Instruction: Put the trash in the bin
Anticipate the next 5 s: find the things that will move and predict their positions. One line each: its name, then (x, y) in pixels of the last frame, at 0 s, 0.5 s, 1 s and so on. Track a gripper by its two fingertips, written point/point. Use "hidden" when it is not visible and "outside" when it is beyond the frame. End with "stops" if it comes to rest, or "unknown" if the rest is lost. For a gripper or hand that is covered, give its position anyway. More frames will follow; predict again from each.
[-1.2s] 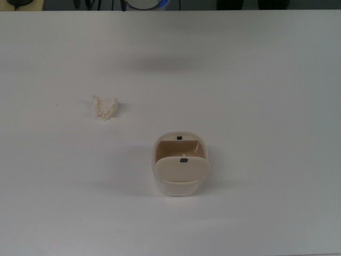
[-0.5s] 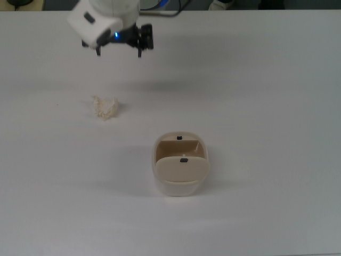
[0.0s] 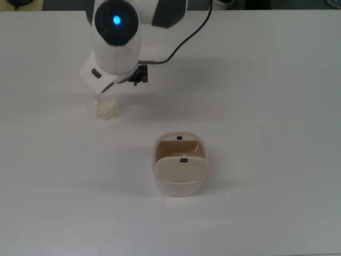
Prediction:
crumpled beige tissue: (106, 107) (107, 109) (111, 114) (125, 122) (170, 148) (188, 159) stops
gripper: (102, 82)/(135, 83) (110, 103)/(124, 103) (116, 103)/(116, 103) (126, 104)/(127, 104) (176, 130)/(178, 130) (167, 136)/(191, 132) (114, 89)/(154, 89) (90, 22)/(133, 26) (87, 13)/(130, 15) (88, 12)/(131, 14) (88, 6)/(131, 6)

